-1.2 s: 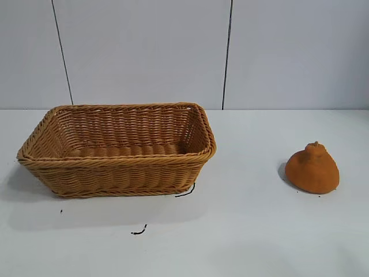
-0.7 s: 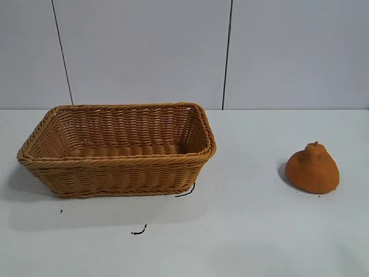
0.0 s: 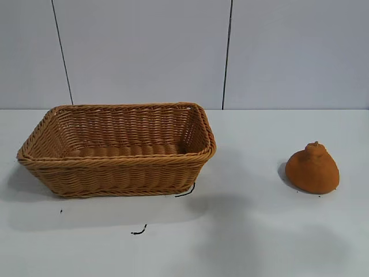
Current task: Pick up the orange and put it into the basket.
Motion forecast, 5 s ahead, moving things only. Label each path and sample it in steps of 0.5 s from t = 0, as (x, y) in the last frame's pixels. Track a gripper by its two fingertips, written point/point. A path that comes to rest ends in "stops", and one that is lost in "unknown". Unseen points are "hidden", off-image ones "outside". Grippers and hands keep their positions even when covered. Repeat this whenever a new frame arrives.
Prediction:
orange with knobbed top: (313, 169) (313, 169) (313, 169) (313, 151) (314, 109) (278, 65) (204, 89) (133, 132) (132, 146) (131, 154) (131, 154)
black robot gripper: outside outside (306, 142)/(358, 140) (300, 155)/(337, 152) (312, 117)/(323, 111) (276, 74)/(286, 68) (204, 97)/(213, 90) (135, 130)/(148, 122) (141, 100)/(176, 94) (193, 77)/(241, 73) (282, 76)/(331, 74)

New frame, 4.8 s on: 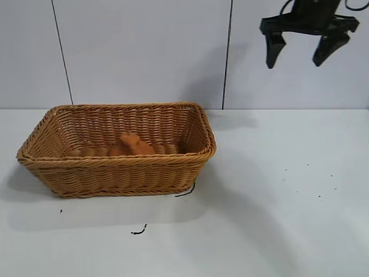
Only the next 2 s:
black robot gripper: (270, 69)/(317, 66) (308, 91)/(358, 91) (323, 109)/(368, 109) outside outside

